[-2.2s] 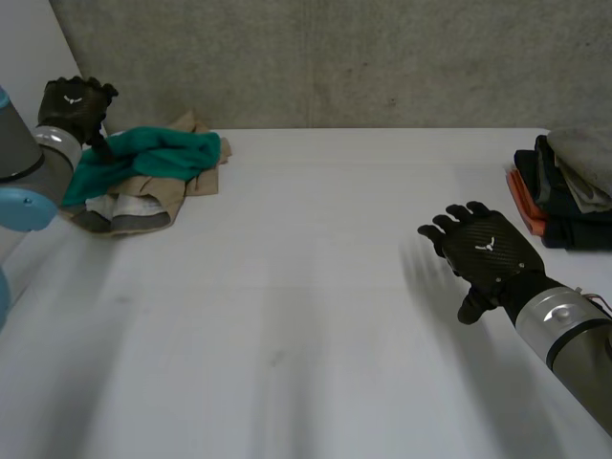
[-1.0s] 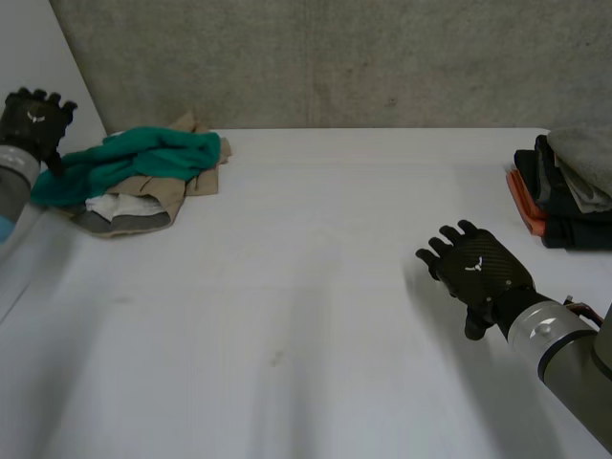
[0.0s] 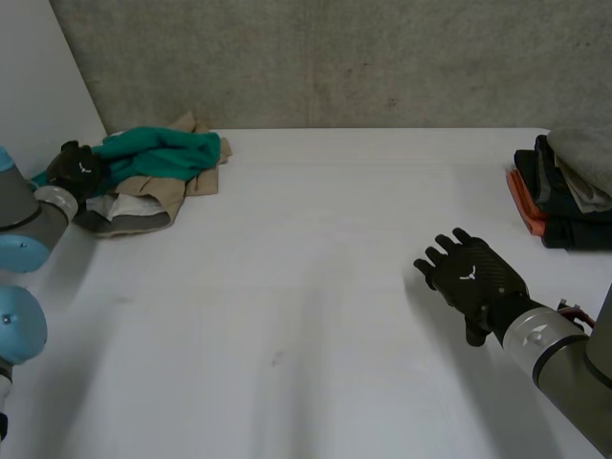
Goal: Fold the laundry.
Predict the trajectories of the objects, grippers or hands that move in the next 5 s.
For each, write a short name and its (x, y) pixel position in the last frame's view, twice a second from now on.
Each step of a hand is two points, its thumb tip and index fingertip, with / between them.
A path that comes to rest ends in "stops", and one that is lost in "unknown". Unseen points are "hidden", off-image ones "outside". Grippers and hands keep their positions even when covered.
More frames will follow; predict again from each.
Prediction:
green towel: (132, 163) (132, 163) (132, 163) (133, 162) (147, 165) (151, 151) (152, 131) (198, 174) (265, 253) (281, 261) (321, 292)
left robot hand: (82, 210)/(107, 172) (107, 198)/(130, 146) (132, 191)/(154, 135) (157, 202)/(174, 175) (162, 172)/(183, 141) (166, 122)/(189, 93) (171, 69)/(195, 44) (205, 107)/(232, 63) (228, 232)/(261, 161) (201, 264)/(238, 201) (224, 279)/(264, 207)
right robot hand: (475, 344)/(415, 263) (478, 342)/(418, 261) (482, 340)/(421, 259) (488, 339)/(427, 259) (493, 333)/(432, 254) (496, 331)/(435, 251) (499, 329)/(437, 248) (502, 326)/(444, 243) (499, 331)/(444, 244) (485, 339)/(431, 253) (470, 327)/(421, 243)

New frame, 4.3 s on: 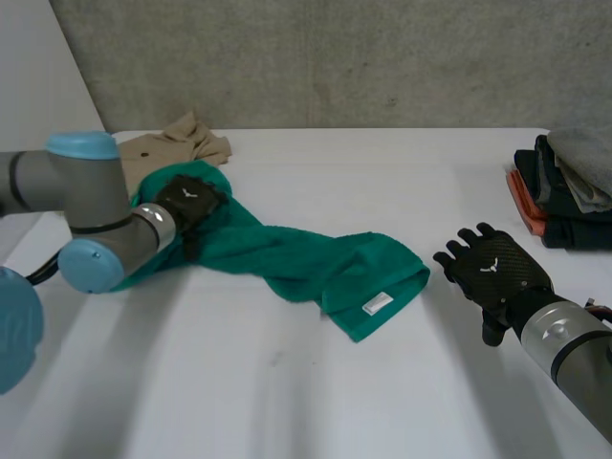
green towel: (265, 249) (305, 280) (346, 311) (345, 236) (334, 134) (326, 71) (329, 165) (333, 258) (342, 257) (346, 259) (346, 260)
left robot hand: (192, 258)/(228, 199) (215, 273)/(254, 205) (237, 289)/(280, 210) (241, 235)/(276, 171) (240, 164)/(264, 121) (233, 120)/(252, 91) (205, 183)/(241, 142) (177, 246)/(230, 193) (130, 251)/(170, 205) (155, 267)/(198, 207) (224, 263)/(246, 235)
right robot hand: (491, 343)/(434, 256) (476, 332)/(425, 247) (461, 320)/(416, 238) (462, 255)/(426, 189) (467, 177)/(441, 129) (471, 129)/(450, 94) (470, 200)/(434, 160) (469, 272)/(419, 226) (510, 279)/(471, 250) (525, 287)/(484, 263) (514, 281)/(478, 256)

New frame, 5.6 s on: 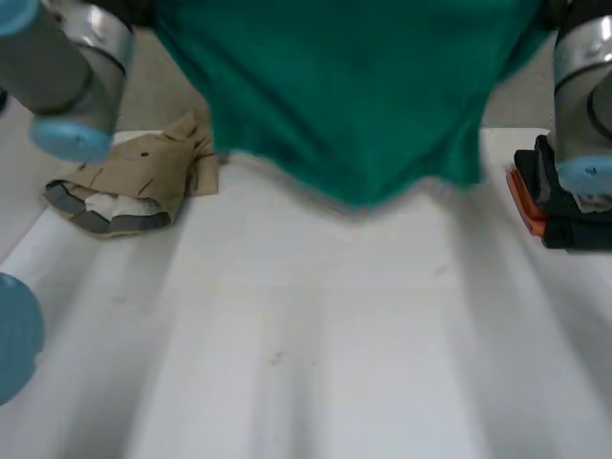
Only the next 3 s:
green towel: (349, 81) (335, 203) (325, 232) (325, 232) (325, 228) (331, 235) (333, 236)
left robot hand: (145, 21)/(161, 4) (170, 222)/(182, 200) (142, 248)/(166, 186) (130, 276)/(175, 218) (129, 291)/(170, 231) (155, 307)/(186, 259) (164, 294)/(187, 259)
right robot hand: (549, 27)/(535, 5) (493, 265)/(473, 239) (512, 266)/(474, 201) (490, 267)/(450, 227) (518, 247)/(499, 226) (520, 263)/(505, 242) (521, 272)/(506, 251)

